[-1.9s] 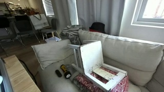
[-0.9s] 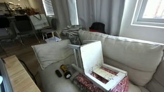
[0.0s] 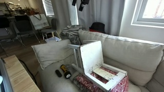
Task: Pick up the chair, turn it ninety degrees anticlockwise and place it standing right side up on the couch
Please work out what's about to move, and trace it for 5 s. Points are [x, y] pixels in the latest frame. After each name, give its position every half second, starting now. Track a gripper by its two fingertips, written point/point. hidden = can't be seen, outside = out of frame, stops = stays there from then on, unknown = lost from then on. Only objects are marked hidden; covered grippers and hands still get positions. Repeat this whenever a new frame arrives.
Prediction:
gripper: [80, 11]/[74, 6] [82, 12]/[75, 7] [94, 34]/[88, 28] [107, 44]/[101, 36] [108, 43]/[101, 36] [113, 62]/[104, 53] [118, 70]/[109, 61] [117, 74]/[107, 64] [115, 85]/[105, 75] [117, 89]/[107, 78] [117, 91]/[107, 81]

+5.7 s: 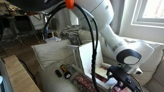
small white wooden chair: [94, 65] [88, 60] [84, 56] [81, 53] [79, 51] [77, 49] [78, 48] [78, 48] [78, 47] [77, 47] [76, 47]
gripper: [113, 87]/[108, 82] [106, 77]/[102, 73] [98, 68]/[95, 65] [92, 61]/[86, 53] [82, 50]/[77, 41] [76, 43]/[72, 34] [81, 40]/[76, 33] [83, 41]/[78, 37] [83, 41]/[81, 40] [82, 40]/[80, 39] [80, 39]/[78, 38]

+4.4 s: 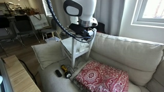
small white wooden chair: [77, 47] [76, 47] [75, 47] [75, 47] [76, 47] [76, 46] [74, 45] [73, 45] [72, 44] [70, 43] [70, 43]
gripper: [82, 41]/[80, 40] [80, 38]/[78, 37] [79, 40]/[74, 38] [79, 41]/[74, 39] [79, 41]/[77, 40] [80, 39]/[78, 38] [79, 32]/[76, 31] [78, 33]/[76, 33] [77, 33]/[75, 33] [70, 27]/[68, 27] [67, 24]/[64, 24]

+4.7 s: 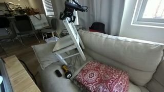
small white wooden chair: [70, 43] [70, 43] [70, 43] [71, 42] [71, 41] [71, 41] [71, 41] [72, 42] [74, 43] [76, 43] [77, 44]
clear plastic bottle: [71, 69] [72, 69] [73, 69] [74, 69] [75, 70] stops
gripper: [68, 25]/[66, 25] [67, 24]/[65, 23] [69, 27]/[67, 27] [69, 23]/[67, 23] [69, 25]/[68, 25] [71, 24]/[69, 24] [69, 22]/[67, 22] [71, 26]/[70, 26] [76, 24]/[73, 24] [78, 21]/[72, 23] [79, 20]/[72, 22]

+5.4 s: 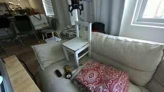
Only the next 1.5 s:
gripper: [80, 15]/[73, 16] [81, 8]/[71, 9] outside outside

